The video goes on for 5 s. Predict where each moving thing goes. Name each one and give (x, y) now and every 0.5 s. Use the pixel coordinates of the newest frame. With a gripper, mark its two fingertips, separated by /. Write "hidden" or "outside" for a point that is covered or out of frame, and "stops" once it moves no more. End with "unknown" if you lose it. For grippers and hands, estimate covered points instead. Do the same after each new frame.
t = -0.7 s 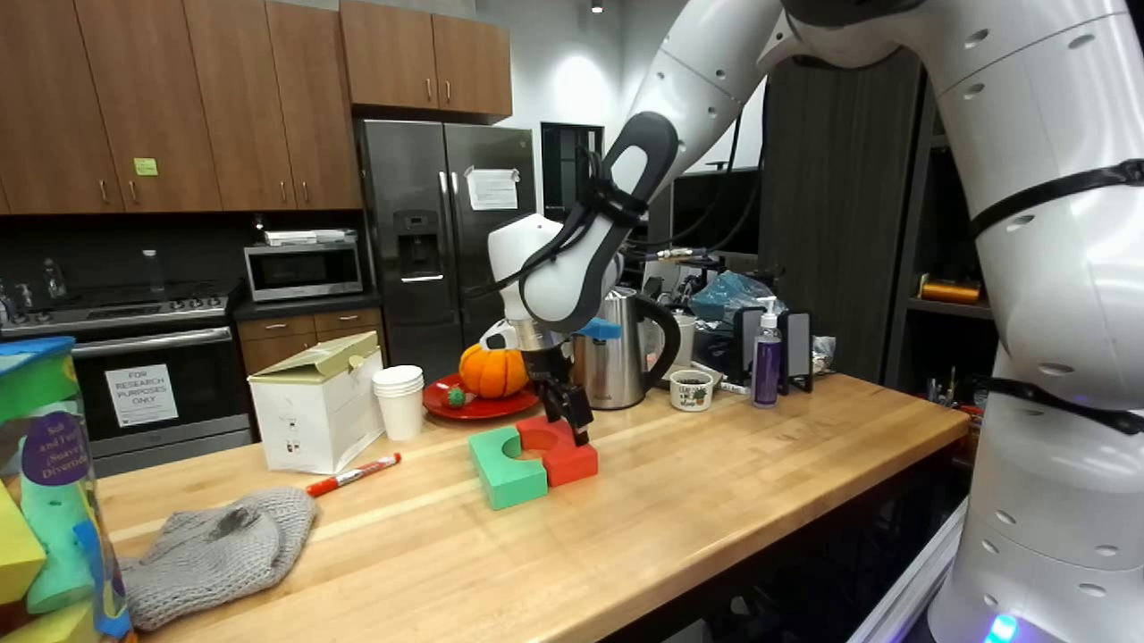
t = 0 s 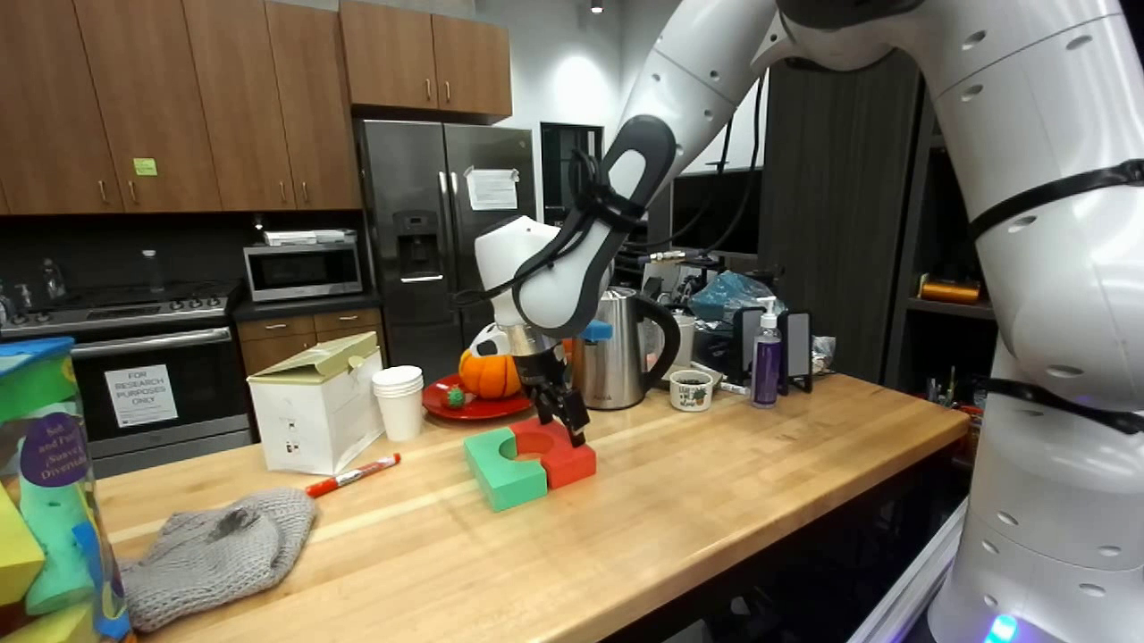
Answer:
green arch block: (502, 470) (497, 472) (490, 476) (477, 479) (469, 481) stops
red arch block: (556, 452) (548, 455) (540, 457) (529, 461) (524, 463) stops
gripper: (549, 424)/(578, 444) (541, 426)/(571, 446) (535, 427)/(565, 447) (523, 427)/(552, 452) (516, 422)/(543, 455) (517, 405)/(540, 444) (534, 396)/(565, 433) (560, 420)/(600, 450) (559, 423)/(599, 452) (556, 465)/(602, 491) (552, 464)/(599, 490)

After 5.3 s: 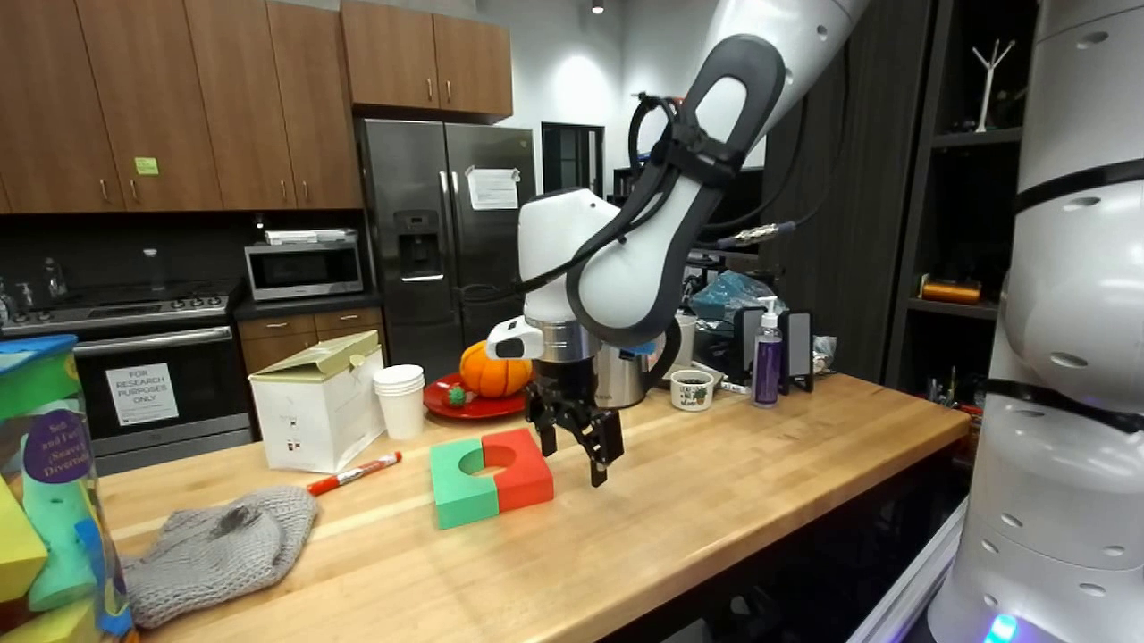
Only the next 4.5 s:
gripper: (551, 455)/(597, 482) (552, 432)/(603, 454) (565, 408)/(624, 423) (577, 415)/(647, 423) stops

